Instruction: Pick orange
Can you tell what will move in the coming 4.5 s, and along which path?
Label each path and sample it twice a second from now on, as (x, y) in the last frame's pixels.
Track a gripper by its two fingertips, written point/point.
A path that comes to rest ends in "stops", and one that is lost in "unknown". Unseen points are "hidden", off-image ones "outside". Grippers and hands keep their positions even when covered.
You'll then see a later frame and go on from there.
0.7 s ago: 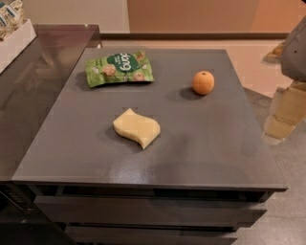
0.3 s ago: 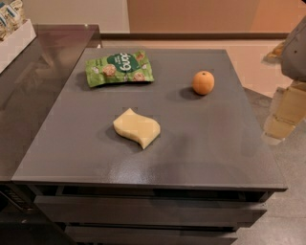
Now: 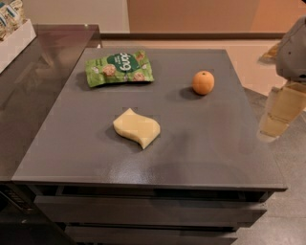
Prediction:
orange: (203, 83) (203, 83) (203, 83) (203, 83) (203, 83) (203, 83) (203, 82) (201, 77) (194, 67) (190, 60)
robot gripper: (265, 138)/(261, 60) (250, 132)/(249, 62) (235, 123)/(239, 62) (219, 111)/(228, 60) (203, 100)/(218, 58) (197, 98)/(210, 63) (195, 93)/(203, 70) (193, 86)/(198, 69) (187, 77)/(192, 57) (182, 70)/(187, 49)

